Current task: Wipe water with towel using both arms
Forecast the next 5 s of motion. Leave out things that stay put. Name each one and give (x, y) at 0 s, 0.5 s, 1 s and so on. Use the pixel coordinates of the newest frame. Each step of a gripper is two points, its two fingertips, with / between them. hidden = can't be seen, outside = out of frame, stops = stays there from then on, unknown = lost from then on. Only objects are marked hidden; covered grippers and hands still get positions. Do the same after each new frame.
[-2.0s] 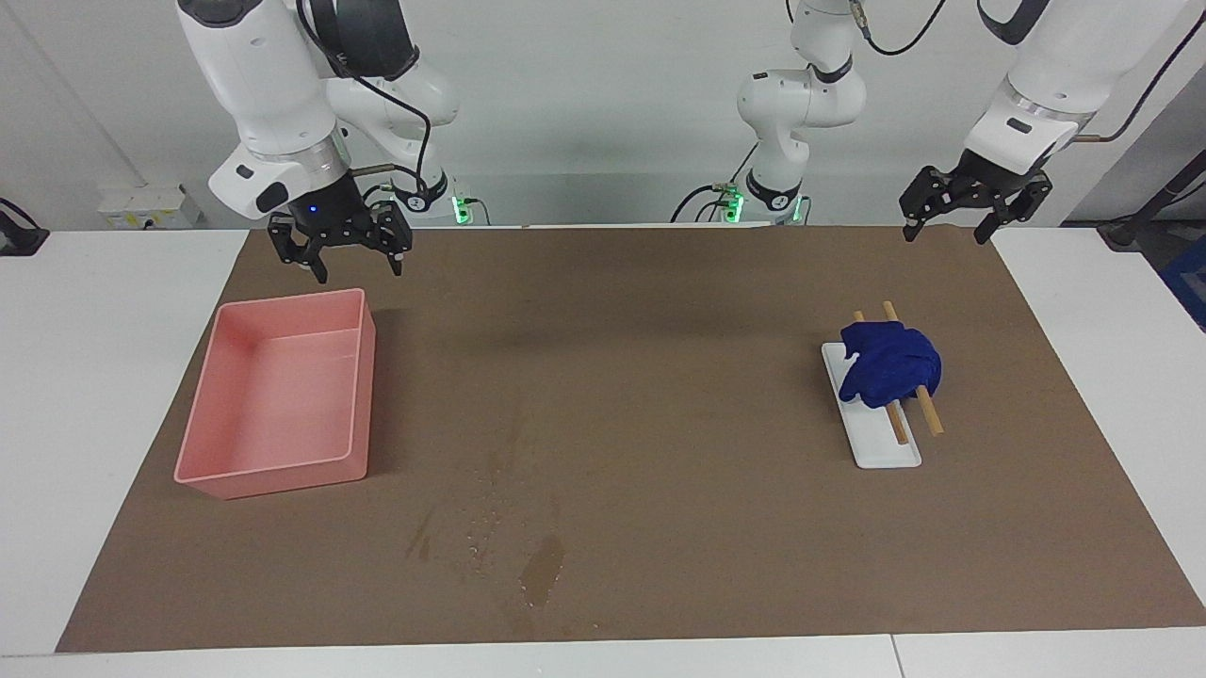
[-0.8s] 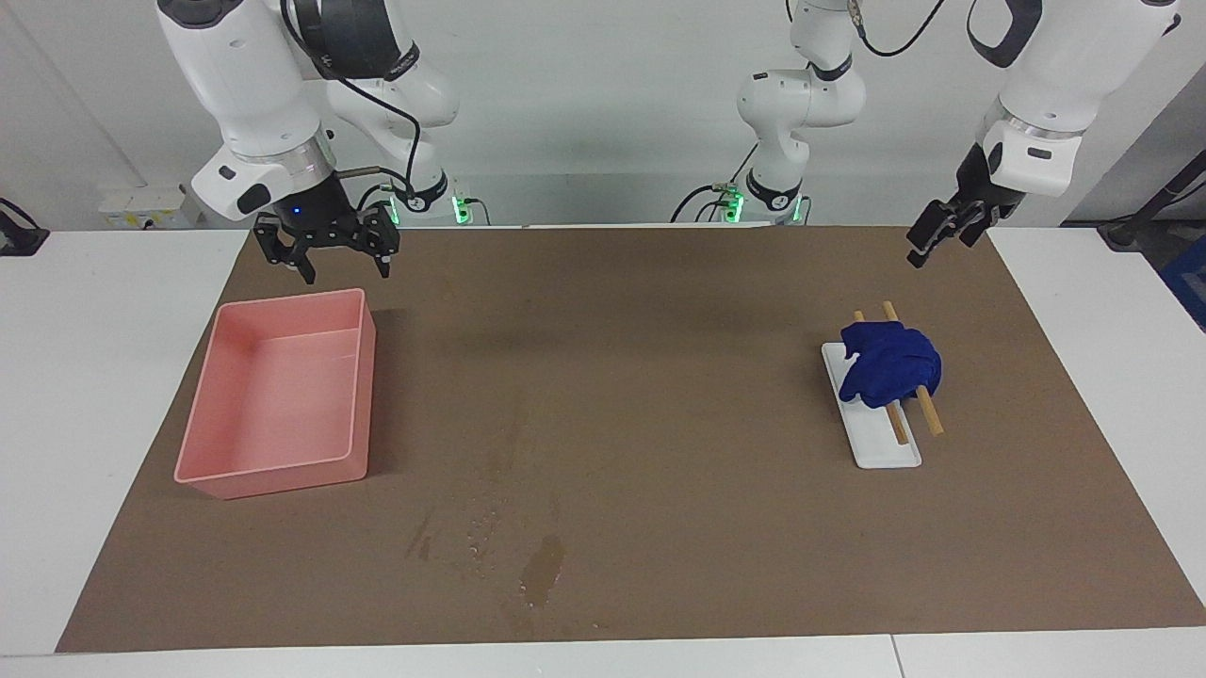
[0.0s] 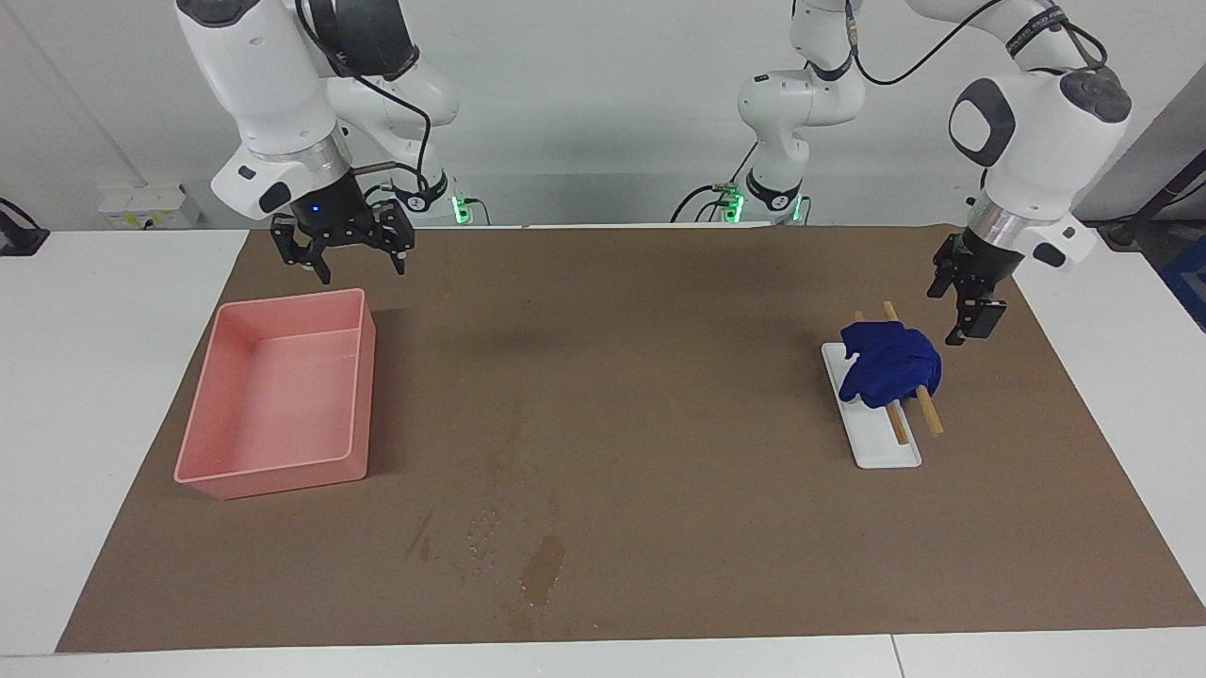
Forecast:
blue towel: (889, 362) (889, 362) (889, 362) (889, 362) (887, 364) (887, 364) (870, 338) (827, 320) (773, 305) (720, 292) (703, 292)
robot's left gripper: (957, 340)/(937, 297) (932, 367)/(906, 323) (929, 374)/(902, 331) (931, 378)/(903, 337) (928, 382)/(901, 344) (921, 375)/(911, 361) (897, 347)/(893, 337) (822, 305)/(822, 296) (764, 292)/(763, 283) (733, 295)/(729, 286) (706, 291)/(702, 283)
robot's right gripper: (330, 279)/(398, 270) (397, 294)/(455, 288) (446, 289)/(493, 292) (492, 279)/(529, 289) (518, 272)/(551, 285) (557, 268)/(581, 286) (580, 266)/(604, 283) (605, 264)/(624, 285) (642, 273)/(660, 296) (658, 266)/(666, 296) (669, 265)/(674, 296)

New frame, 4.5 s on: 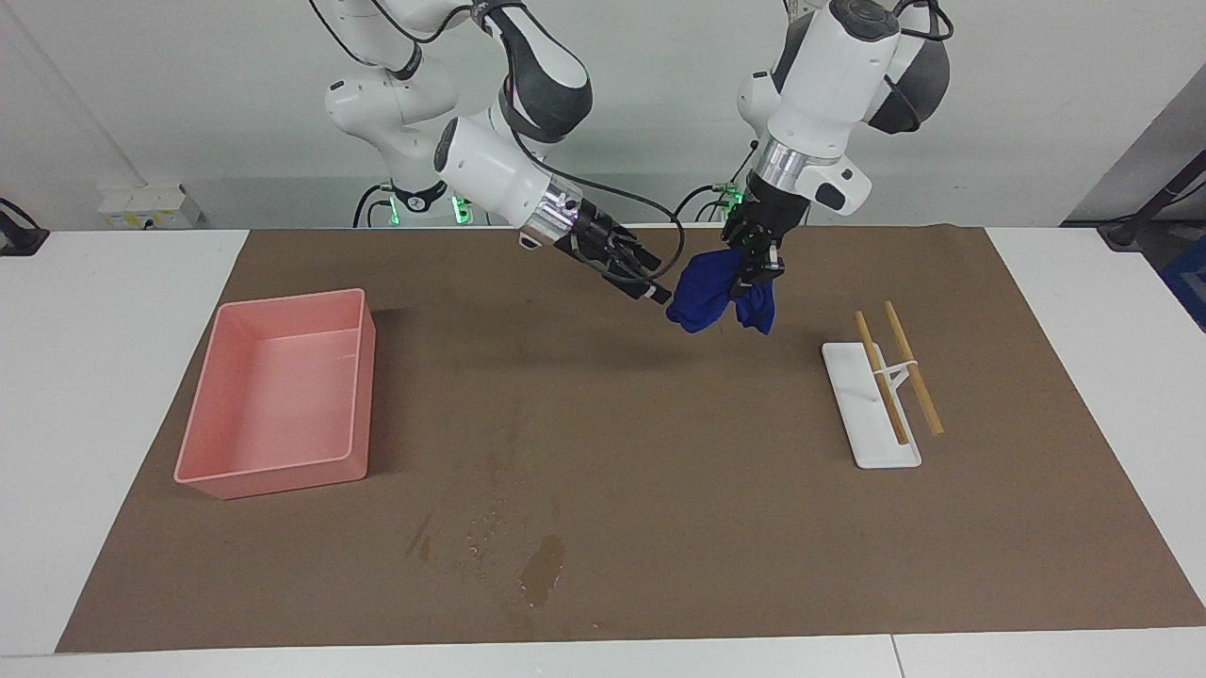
blue towel: (722, 292) (705, 292) (687, 292) (675, 296) (663, 301) (648, 307) (582, 345) (534, 385) (521, 401) (517, 426) (505, 455)
robot's left gripper: (735, 295)/(732, 286) (707, 291)/(703, 283) (700, 293)/(696, 284) (698, 292)/(693, 283) (704, 300)/(701, 263) (746, 304)/(771, 273) (783, 295)/(837, 292) (823, 294)/(885, 299) (831, 285)/(895, 290) (865, 260)/(934, 264) (870, 250)/(939, 256)
robot's right gripper: (657, 267)/(666, 296) (669, 265)/(674, 296) (677, 272)/(681, 293) (678, 283)/(679, 290) (684, 280)/(685, 285) (647, 290)/(653, 294) (562, 334)/(571, 334) (517, 375)/(526, 373) (500, 413)/(509, 410) (489, 451)/(499, 448) (475, 492)/(485, 488)

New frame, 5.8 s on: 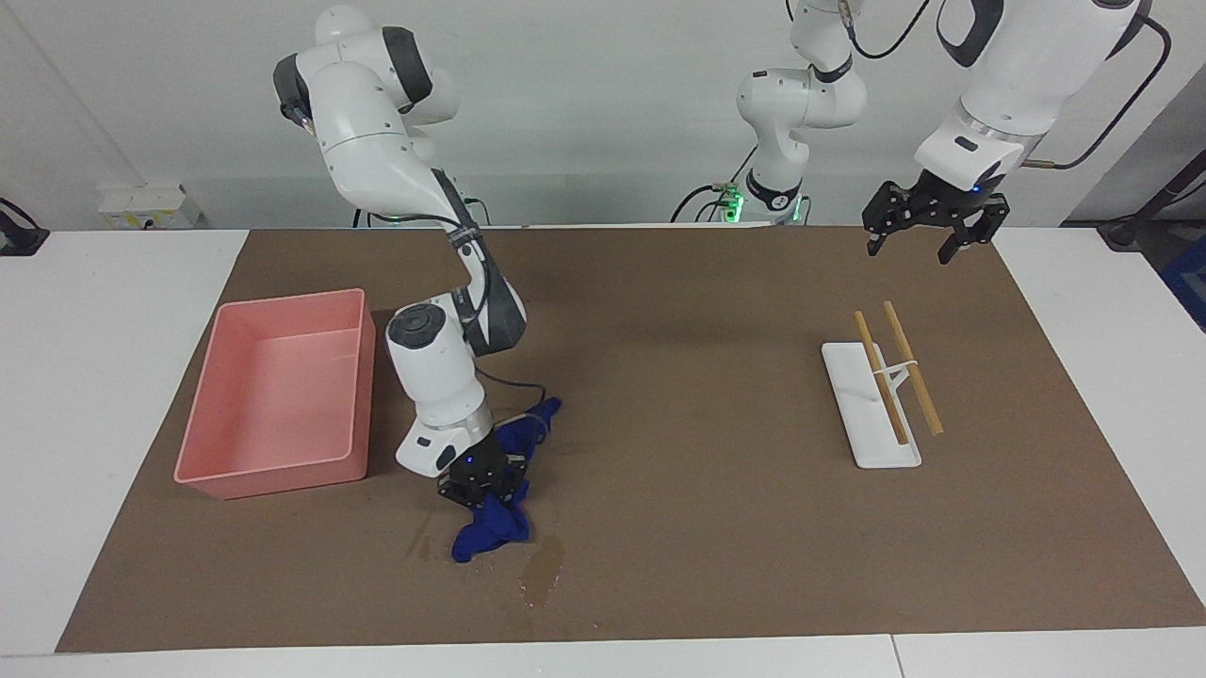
blue towel: (505, 484) (552, 448) (541, 413) (513, 386) (478, 369) (445, 383) (423, 416) (390, 424) (315, 373) (209, 339) (279, 405)
robot's right gripper: (497, 514)/(507, 510) (556, 479)/(565, 478) (525, 434)/(535, 432) (489, 395)/(498, 394) (439, 379)/(448, 377) (404, 402)/(414, 399) (386, 441)/(396, 438) (385, 449)/(395, 446) (299, 358)/(313, 354) (183, 323)/(197, 318) (210, 357)/(246, 344)

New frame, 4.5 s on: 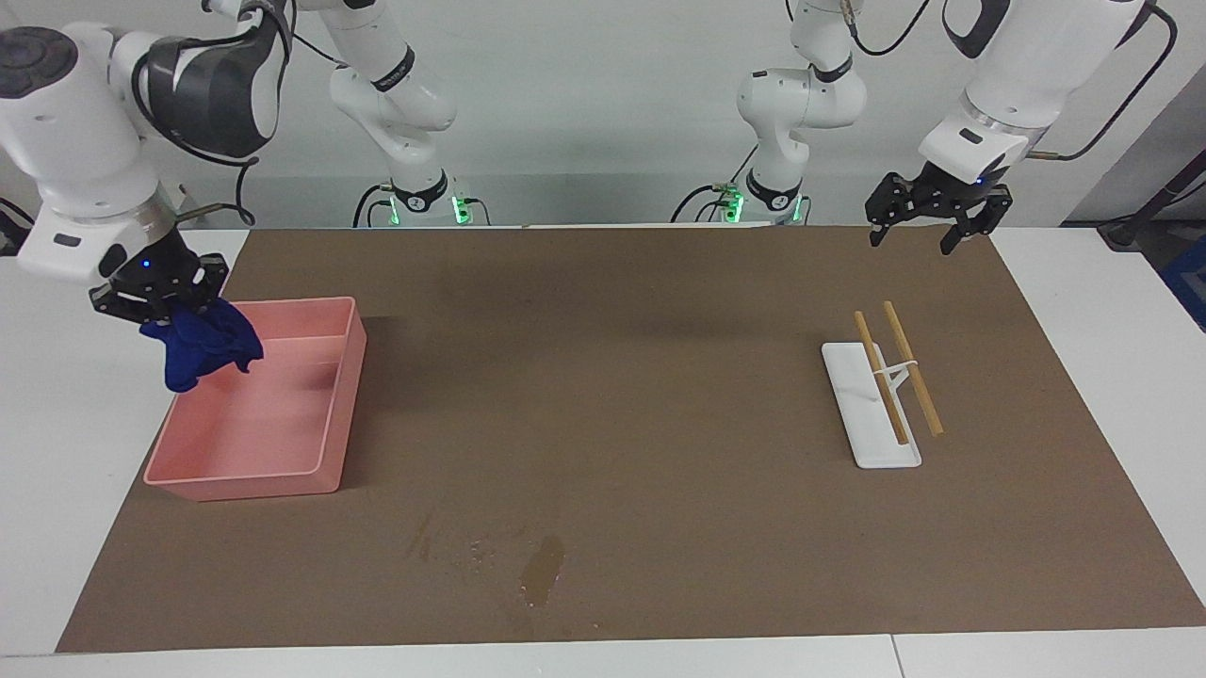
blue towel: (204, 341) (284, 409) (292, 418) stops
robot's right gripper: (182, 327)/(197, 323) (208, 356)/(248, 342) (191, 311)/(265, 287) (238, 239)/(314, 222) (260, 229)/(332, 212) (298, 225)/(368, 206) (309, 225)/(380, 210) (315, 240)/(384, 222) (320, 246)/(387, 230) stops

